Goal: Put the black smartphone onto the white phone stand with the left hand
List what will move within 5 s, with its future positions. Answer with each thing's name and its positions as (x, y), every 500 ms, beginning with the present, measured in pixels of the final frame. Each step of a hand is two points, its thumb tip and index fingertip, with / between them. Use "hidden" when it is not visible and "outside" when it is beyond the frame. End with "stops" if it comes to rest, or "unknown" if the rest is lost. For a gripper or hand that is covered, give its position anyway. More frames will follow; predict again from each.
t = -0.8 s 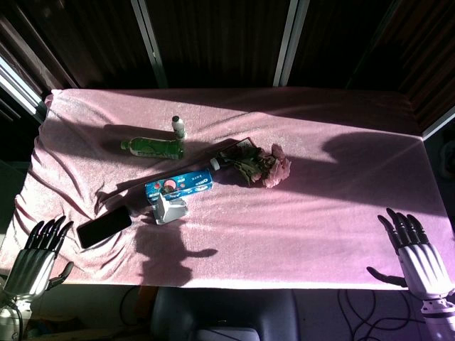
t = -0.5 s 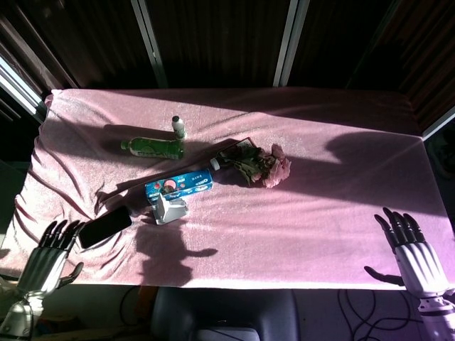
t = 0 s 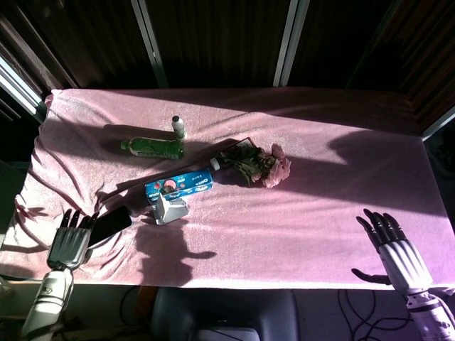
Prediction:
black smartphone: (105, 227) (105, 227) (103, 226) (101, 224) (100, 221) (93, 211) (108, 201) (141, 198) (155, 199) (160, 200) (160, 201)
left robot hand: (88, 254)/(98, 212) (104, 240)/(104, 207) (105, 237)/(107, 207) (105, 235)/(107, 206) (103, 234)/(105, 202) (99, 226)/(98, 192) (113, 216)/(107, 183) (146, 214)/(138, 183) (160, 215)/(151, 185) (164, 215)/(155, 186) (164, 216)/(156, 187)
right robot hand: (352, 270)/(357, 217) (355, 269)/(360, 216) (357, 269)/(364, 215) (358, 268)/(365, 215) (358, 268)/(366, 215) (359, 268)/(366, 215) (357, 269)/(364, 216) (358, 269)/(366, 215) (360, 269)/(368, 215) stops

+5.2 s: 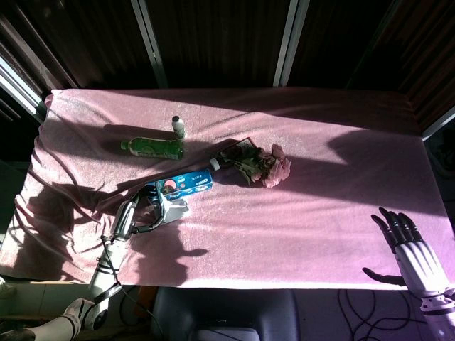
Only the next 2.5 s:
left robot hand: (164, 217)/(156, 188) (164, 219)/(160, 189) (165, 218)/(161, 189) (164, 218)/(159, 186) (155, 221)/(148, 182) (143, 222)/(138, 183)

